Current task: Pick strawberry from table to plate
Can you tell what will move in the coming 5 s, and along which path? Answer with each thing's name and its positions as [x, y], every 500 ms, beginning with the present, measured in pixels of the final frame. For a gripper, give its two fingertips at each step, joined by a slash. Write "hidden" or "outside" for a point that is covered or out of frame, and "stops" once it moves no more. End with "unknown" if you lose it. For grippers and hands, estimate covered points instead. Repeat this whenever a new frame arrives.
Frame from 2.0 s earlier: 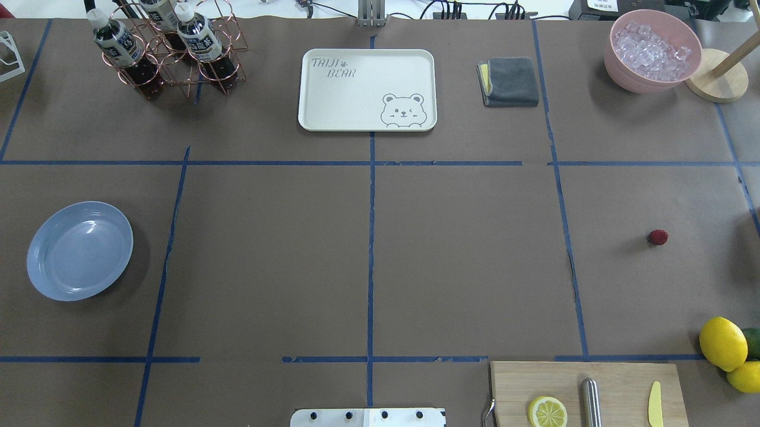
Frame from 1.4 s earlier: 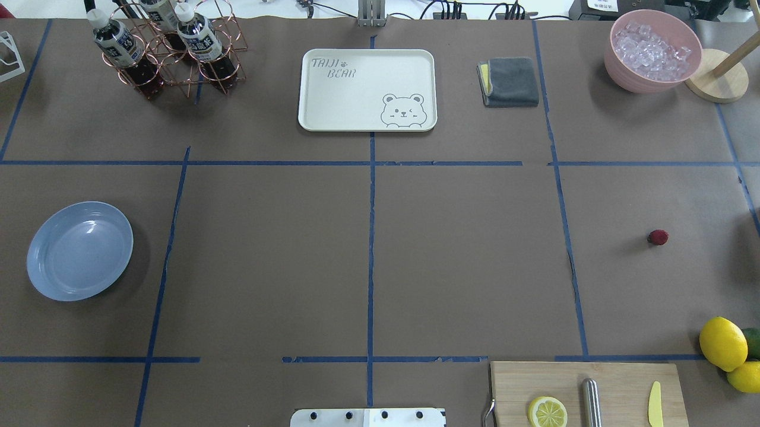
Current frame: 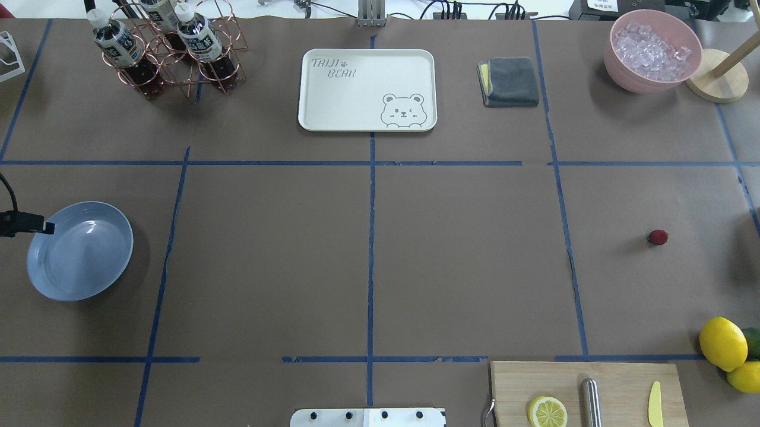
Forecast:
light blue plate: [80, 250] [80, 250] [80, 250] [84, 245] [93, 246] [123, 216] [180, 162] [306, 192] [358, 224] [375, 257] [375, 257]
robot's left gripper: [14, 230]/[51, 228] [20, 234]/[52, 232] [24, 238]/[52, 236] [36, 241]/[50, 240] [43, 242]/[46, 242] [48, 228]/[50, 228] [126, 162]/[128, 161] [261, 192]/[263, 191] [319, 253]/[321, 252] [323, 266]/[327, 264] [277, 235]/[313, 221]

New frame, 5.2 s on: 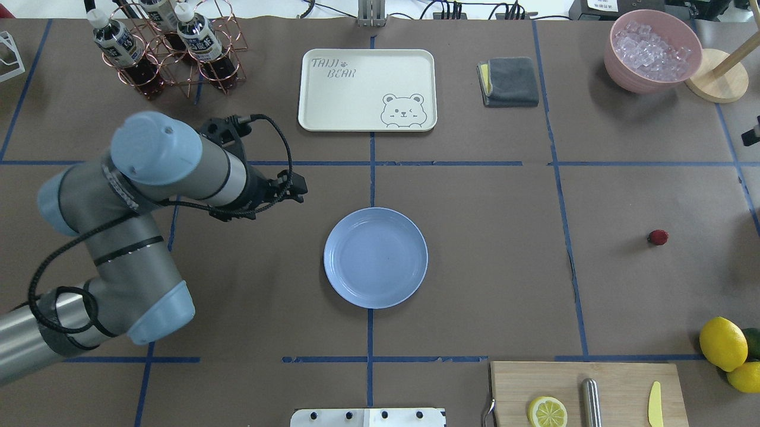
red strawberry: [658, 237] [658, 237] [658, 237] [658, 237] [658, 237] [656, 237] [655, 238] [649, 236] [608, 234] [527, 236] [445, 237]
robot's left gripper: [256, 214]/[299, 199] [183, 149]/[234, 140] [139, 120]/[193, 117] [131, 118]/[185, 116] [130, 118]/[184, 116] [129, 117]/[184, 116] [130, 117]/[184, 115] [129, 116]/[184, 114] [102, 101]/[158, 104] [11, 84]/[69, 97] outside
robot's right gripper: [747, 142]/outside [676, 181]/[721, 181] [653, 220]/[697, 216] [640, 227]/[680, 223] [640, 229]/[673, 225] [639, 233]/[667, 230] [643, 235]/[659, 234] [642, 235]/[656, 233] [614, 219]/[628, 217] [534, 190]/[550, 190] [422, 216]/[439, 217]

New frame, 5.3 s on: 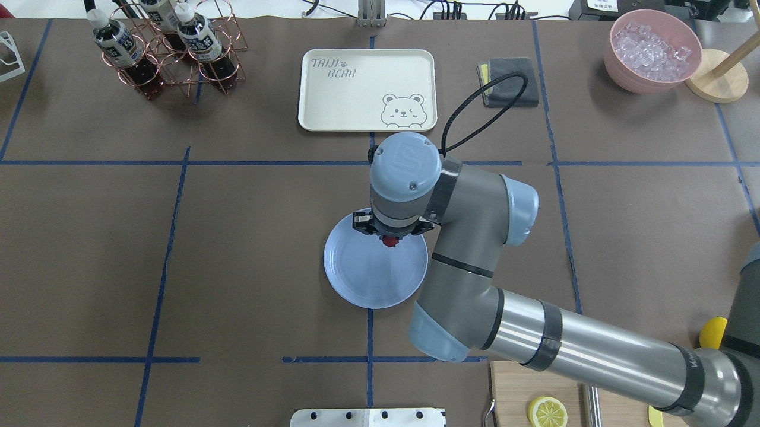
red strawberry: [389, 238] [373, 248] [372, 252] stops
robot's right gripper: [384, 234]/[400, 234] [363, 246]/[379, 246] [365, 248]/[380, 248] [359, 250]/[385, 249] [356, 210]/[407, 213] [481, 150]/[538, 147] [655, 132]/[707, 121] outside outside outside outside

